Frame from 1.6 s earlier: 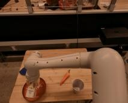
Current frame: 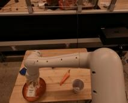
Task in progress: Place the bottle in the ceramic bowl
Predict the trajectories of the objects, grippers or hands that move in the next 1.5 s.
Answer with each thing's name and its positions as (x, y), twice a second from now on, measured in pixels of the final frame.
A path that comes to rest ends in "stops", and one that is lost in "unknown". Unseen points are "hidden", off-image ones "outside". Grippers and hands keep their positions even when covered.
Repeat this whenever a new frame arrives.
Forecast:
clear bottle with white label: (32, 90) (31, 90) (32, 92) (32, 92)

